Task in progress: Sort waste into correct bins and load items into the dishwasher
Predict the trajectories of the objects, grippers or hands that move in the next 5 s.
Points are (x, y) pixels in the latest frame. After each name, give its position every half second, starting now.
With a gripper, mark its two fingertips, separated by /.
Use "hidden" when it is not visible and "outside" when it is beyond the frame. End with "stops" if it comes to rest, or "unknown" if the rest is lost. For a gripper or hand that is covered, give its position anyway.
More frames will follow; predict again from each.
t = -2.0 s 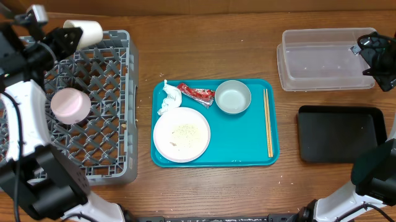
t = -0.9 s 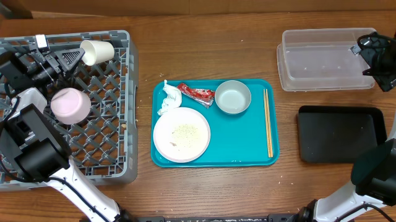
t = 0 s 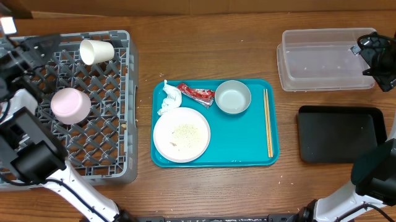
robot's left gripper: (63, 36)/(63, 37) (73, 26)/(60, 10) (18, 31)/(4, 14) (3, 33)/outside outside outside outside/(21, 60) (55, 57)/(82, 49) (86, 52)/(98, 48) (92, 54)/(98, 52) (82, 49)/(96, 45)

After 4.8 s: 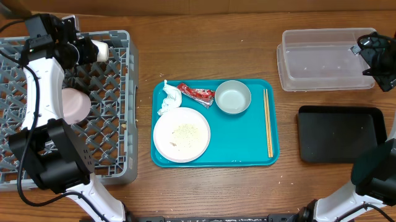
white paper cup: (92, 50) (95, 50) (98, 49) (100, 49) (100, 50) (93, 46) (60, 20) (67, 36) (114, 57) stops
robot's left gripper: (87, 52)/(98, 49) (77, 50)/(89, 45) (99, 27)/(111, 25) (63, 22)/(90, 19) (86, 40)/(106, 39) (101, 45)/(101, 45) (67, 19)/(67, 19) (68, 36)/(68, 36) (83, 49)/(83, 49) (68, 32)/(69, 34) (94, 16)/(96, 21)

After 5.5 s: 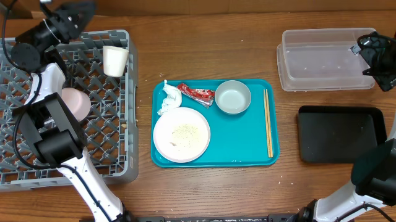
robot's left gripper: (94, 1)/(94, 5) (85, 16)/outside (81, 3)/(109, 6) (136, 27)/(159, 48) (118, 34)/(138, 56) (119, 42)/(137, 61) (125, 51)/(137, 64) (126, 51)/(127, 51) (114, 41)/(134, 57) (117, 51)/(134, 65) (123, 59)/(128, 64)

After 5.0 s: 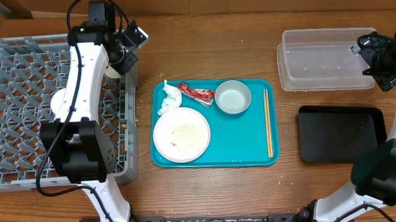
white paper cup: (115, 62) (114, 58) (108, 47) (68, 46) (64, 54) (75, 47) (72, 50) (67, 55) (63, 62) (64, 65) hidden
robot's left gripper: (123, 59)/(128, 64) (125, 62)/(126, 63) (124, 44)/(124, 44) (42, 31)/(42, 31) (51, 47)/(51, 47) (62, 39)/(62, 39) (59, 44)/(59, 44) (51, 51)/(50, 48) (33, 61)/(28, 55) (45, 31)/(45, 31) (75, 35)/(75, 34)

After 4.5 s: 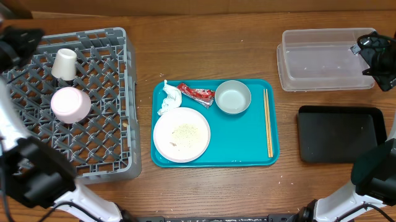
robot's left gripper: (45, 31)/(45, 31) (75, 35)/(75, 34) (71, 49)/(71, 49) (64, 56)/(64, 56) (35, 73)/(36, 73) (51, 30)/(66, 13) (164, 76)/(192, 72) (167, 86)/(194, 85) (170, 93)/(194, 91) (222, 87)/(245, 92) (241, 95)/(261, 106)

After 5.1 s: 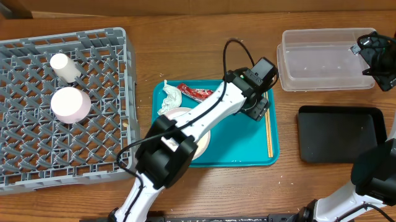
small grey bowl: (233, 97) (233, 97) (233, 93) (171, 73) (77, 76) (35, 94) (22, 116) (19, 121) (18, 131) (18, 138) (20, 141)
robot's left gripper: (241, 101)/(259, 112) (247, 109)/(256, 114) (250, 111)/(250, 111) (192, 58)/(192, 58) (74, 59)/(74, 58) (20, 86)/(20, 86) (1, 109)/(1, 109) (4, 123)/outside (12, 151)/outside outside (18, 131)/(18, 131)

